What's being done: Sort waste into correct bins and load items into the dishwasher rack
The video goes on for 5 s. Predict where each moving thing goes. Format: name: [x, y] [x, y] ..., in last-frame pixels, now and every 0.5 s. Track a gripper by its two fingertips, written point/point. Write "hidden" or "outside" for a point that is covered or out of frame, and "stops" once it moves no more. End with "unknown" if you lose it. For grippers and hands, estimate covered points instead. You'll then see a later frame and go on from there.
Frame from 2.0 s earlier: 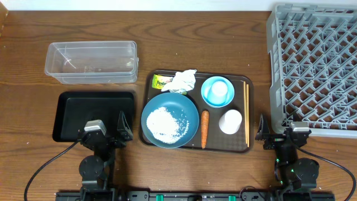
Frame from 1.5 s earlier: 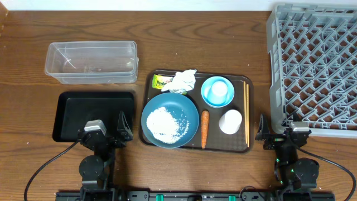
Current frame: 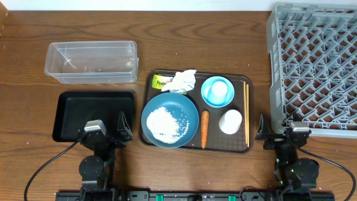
right gripper: [262, 114]/[293, 113] [261, 113]/[291, 113] [263, 112]/[284, 109] [259, 116]/[277, 107] [247, 109]/[268, 99] [223, 113]/[247, 111] [220, 117]/[245, 117] [220, 120]/[245, 119] stops

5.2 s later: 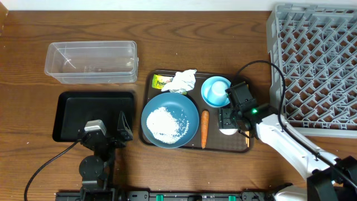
pale pink cup: [229, 123] [229, 121] [257, 102] hidden hidden hidden [351, 87] hidden hidden hidden [350, 90]
right gripper: [220, 120]/[242, 120] [223, 119]/[239, 119] [254, 104]/[270, 105] outside outside outside outside outside [266, 37]/[284, 42] [228, 63]/[253, 65] [205, 82]/[233, 81]

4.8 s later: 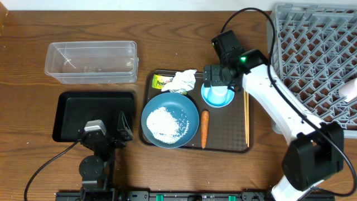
light blue cup: [219, 90] [219, 90] [219, 90] [218, 91] [218, 91] [267, 67] [315, 44] [339, 50] [333, 63] [322, 69] hidden
right gripper: [205, 79]/[234, 79] [204, 85]/[232, 84] [204, 87]/[231, 87] [205, 88]/[229, 88] [208, 89]/[227, 89] [257, 71]/[275, 65] [306, 53]/[323, 42] [334, 56]/[345, 43] [331, 57]/[343, 62] [324, 57]/[337, 67] [261, 52]/[275, 62]

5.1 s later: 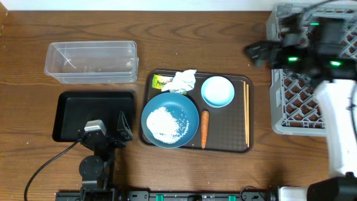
light blue bowl: [218, 92] [218, 92] [235, 73] [257, 49] [279, 25] [299, 21] [318, 22] [337, 22] [338, 29] [339, 36] [340, 45]
right gripper: [246, 51]/[260, 61] [200, 81]/[222, 82] [211, 71]/[232, 71] [237, 52]/[254, 51] [262, 33]/[276, 31] [285, 27]/[296, 28] [308, 24]/[316, 29] [331, 21]/[336, 30] [339, 27]/[343, 36] [346, 33]/[350, 42] [353, 38]/[356, 47]

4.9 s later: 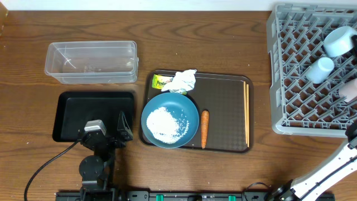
light blue bowl: [340, 41] [339, 52] [340, 52] hidden hidden hidden [340, 52] stops
right gripper: [353, 38]/[356, 47] outside outside [250, 52]/[270, 57] [238, 61]/[263, 64] [227, 69]/[256, 72] [222, 78]/[254, 79] [223, 84]/[255, 85] [221, 90]/[256, 91] [221, 91]/[256, 93] [221, 93]/[256, 94]

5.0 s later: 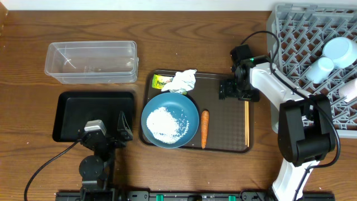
wooden chopstick: [245, 114] [245, 114] [245, 114] [242, 114] [244, 102] [267, 70] [300, 55] [291, 50] hidden hidden hidden
right gripper: [221, 93]/[256, 94] [221, 93]/[256, 94] [222, 93]/[254, 94] [225, 94]/[249, 94] [240, 81]/[249, 82] [264, 49]/[273, 50] [300, 37]/[308, 39] [291, 38]/[298, 41] [277, 43]/[292, 47] [255, 64]/[277, 67] [231, 88]/[259, 90]

